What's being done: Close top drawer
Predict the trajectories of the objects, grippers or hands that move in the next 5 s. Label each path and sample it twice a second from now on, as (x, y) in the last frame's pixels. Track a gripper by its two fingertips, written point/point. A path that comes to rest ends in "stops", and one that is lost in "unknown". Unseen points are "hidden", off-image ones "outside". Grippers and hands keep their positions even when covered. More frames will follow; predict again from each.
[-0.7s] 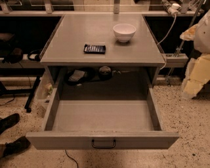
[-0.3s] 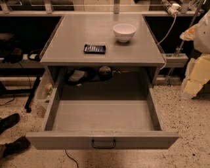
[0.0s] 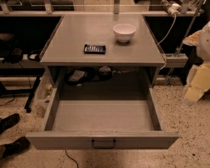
gray top drawer with black handle: (103, 108) (103, 108) (103, 108) (103, 108) (103, 108) (103, 108) (103, 107) (103, 95) (104, 85) (104, 79) (104, 79)
robot gripper with yellow fingers: (184, 42)/(186, 103) (174, 71)/(172, 122) (161, 104)/(160, 132) (149, 131)/(149, 140) (143, 146)/(143, 151) (134, 145)/(134, 150) (127, 141)/(128, 145) (127, 117)/(127, 142) (127, 101)/(126, 137) (127, 92)/(125, 130) (126, 93)/(123, 123)

